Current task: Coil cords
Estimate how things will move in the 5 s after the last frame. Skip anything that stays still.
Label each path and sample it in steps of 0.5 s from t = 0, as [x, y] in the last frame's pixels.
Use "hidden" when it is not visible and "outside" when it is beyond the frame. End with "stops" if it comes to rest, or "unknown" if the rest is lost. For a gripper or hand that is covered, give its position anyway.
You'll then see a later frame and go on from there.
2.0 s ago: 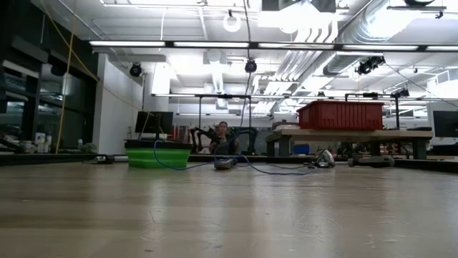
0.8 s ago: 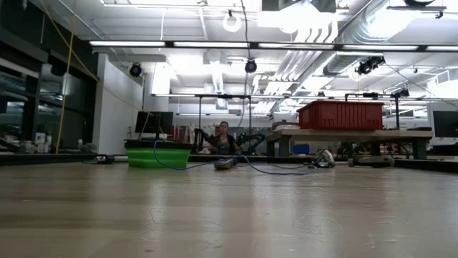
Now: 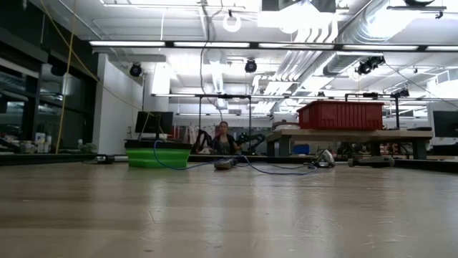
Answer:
blue cable: [225, 133] [223, 133] [223, 133] [224, 134] [229, 138] [246, 139] [254, 139] [266, 147] [322, 161] [186, 156] [190, 154]

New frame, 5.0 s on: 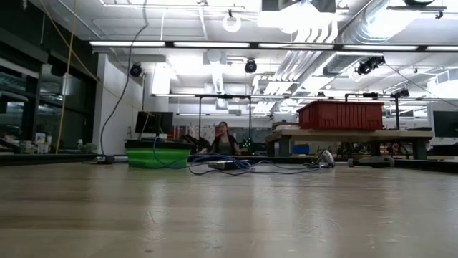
blue cable: [190, 154] [197, 153] [198, 153] [197, 153] [196, 153] [196, 153] [198, 153] [202, 149] stops

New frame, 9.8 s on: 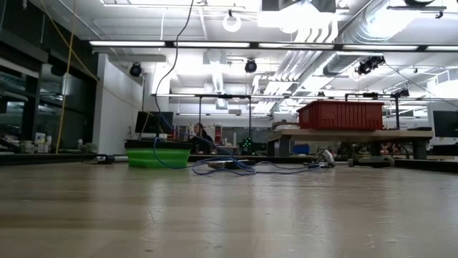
blue cable: [206, 142] [206, 142] [219, 144] [227, 145] [228, 145] [228, 145] [227, 145] [228, 145] [236, 145] [231, 144] [230, 144]

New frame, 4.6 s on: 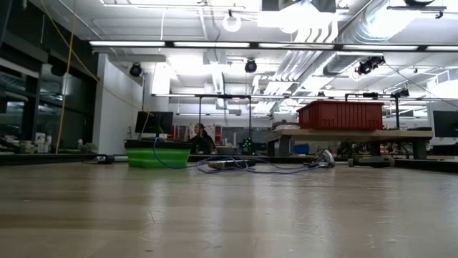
blue cable: [230, 144] [230, 144] [230, 145] [232, 145] [240, 146] [248, 145] [252, 142] [256, 140] stops

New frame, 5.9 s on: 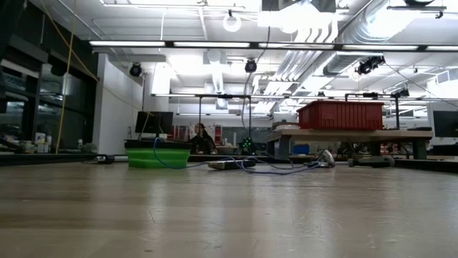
blue cable: [252, 143] [245, 144] [247, 143] [244, 141] [242, 138] [244, 137] [245, 137] [245, 138] [245, 138] [247, 136] [250, 135]

